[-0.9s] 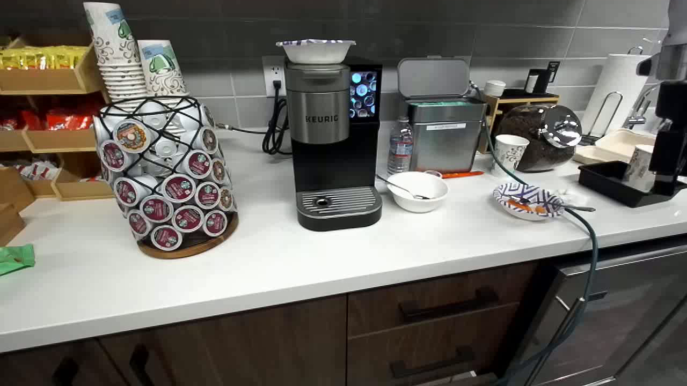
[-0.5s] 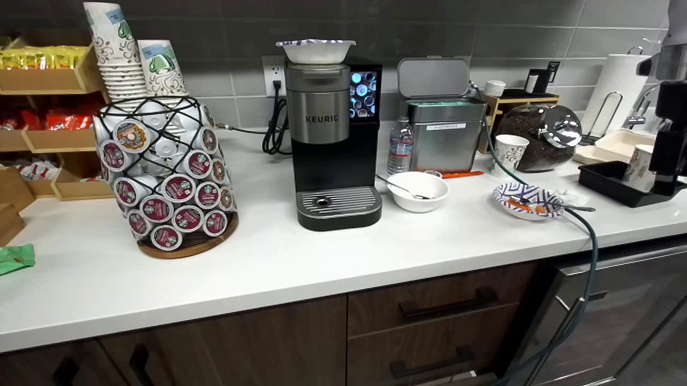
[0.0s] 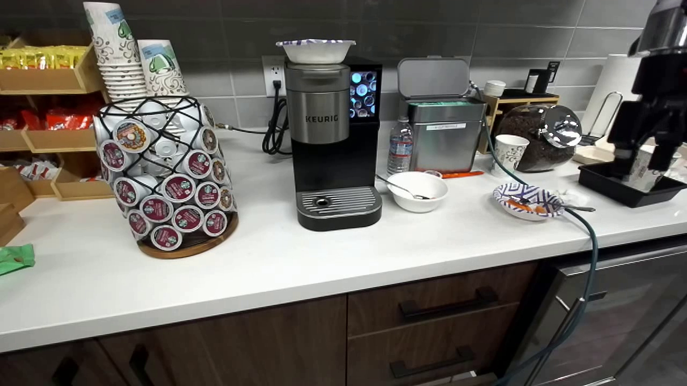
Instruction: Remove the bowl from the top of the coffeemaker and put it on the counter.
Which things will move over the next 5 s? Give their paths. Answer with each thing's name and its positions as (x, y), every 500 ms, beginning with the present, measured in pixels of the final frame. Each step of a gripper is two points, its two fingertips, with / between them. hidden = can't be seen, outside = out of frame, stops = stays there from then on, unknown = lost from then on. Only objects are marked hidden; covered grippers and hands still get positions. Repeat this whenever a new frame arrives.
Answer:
patterned paper bowl with brown food: (316, 50) (316, 50) (316, 50) (316, 50) (316, 50) (316, 50) (314, 50) (311, 49) (322, 42) (372, 6) (438, 42)
gripper: (657, 170)/(623, 175) (558, 106)/(510, 81) (469, 55)/(426, 15) (441, 35)/outside (398, 33)/outside (366, 45)/(339, 11) (357, 47)/(340, 27) (349, 43)/(348, 41) (356, 35)/(355, 33) outside (488, 26)/(487, 25)

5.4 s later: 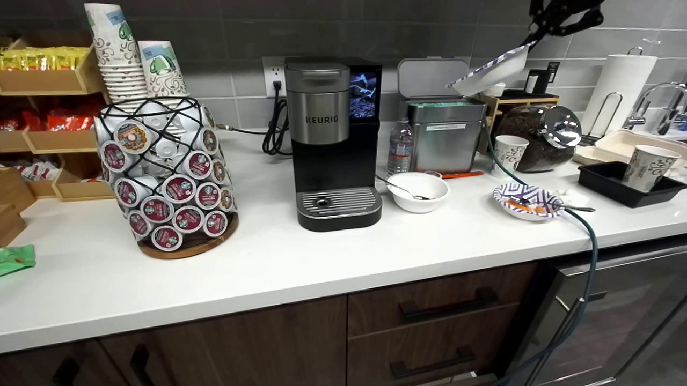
patterned paper bowl with brown food: (491, 71) (483, 60) (500, 71) (518, 88) (528, 103) (523, 131) (510, 170) (501, 200) (487, 209) (476, 213) (478, 213)
gripper: (525, 51)/(524, 51) (519, 46)/(518, 45) (532, 60)/(531, 59) (561, 87)/(561, 85) (576, 106)/(576, 105) (564, 112)/(563, 111) (541, 167)/(541, 167) (536, 186)/(534, 186) (521, 196)/(520, 195) (506, 200)/(506, 199) (507, 208)/(506, 208)

